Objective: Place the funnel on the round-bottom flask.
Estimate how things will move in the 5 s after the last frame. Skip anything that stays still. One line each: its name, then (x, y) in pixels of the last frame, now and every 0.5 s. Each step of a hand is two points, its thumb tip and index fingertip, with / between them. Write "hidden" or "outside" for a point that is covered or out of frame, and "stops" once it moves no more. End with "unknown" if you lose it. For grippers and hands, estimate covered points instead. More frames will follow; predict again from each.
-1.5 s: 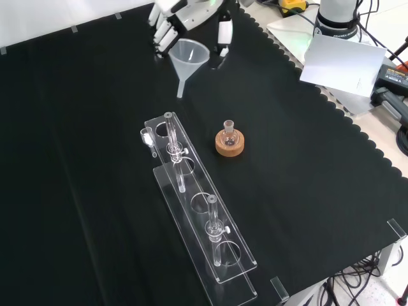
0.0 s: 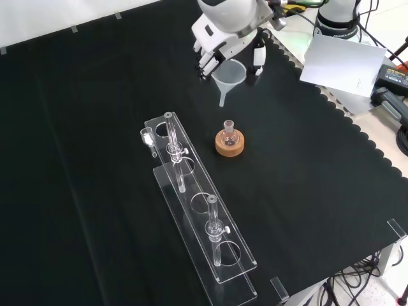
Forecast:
translucent plastic funnel: (228, 78) (232, 86) (235, 92) (233, 95) (233, 99) (232, 103) (232, 107) (231, 110) (230, 112) (229, 112) (227, 113)
white five-fingered robot hand: (251, 80)/(205, 78) (256, 88)/(209, 87) (259, 95)/(212, 94) (256, 97)/(210, 98) (256, 101)/(209, 102) (255, 105)/(209, 106) (254, 108)/(209, 110) (253, 111)/(208, 113) (252, 113)/(207, 115) (250, 113)/(205, 115) (249, 113)/(203, 118)

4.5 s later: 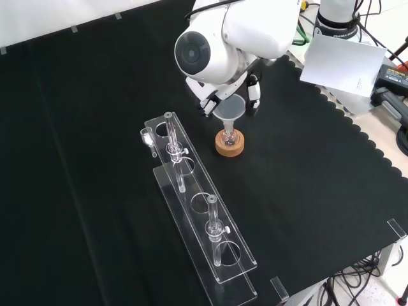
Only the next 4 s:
white five-fingered robot hand: (250, 113)/(205, 115) (249, 113)/(203, 118) (251, 114)/(206, 119) (253, 115)/(207, 120) (253, 115)/(205, 122) (255, 116)/(201, 123) (255, 111)/(197, 116) (253, 101)/(194, 104) (252, 91)/(191, 92)

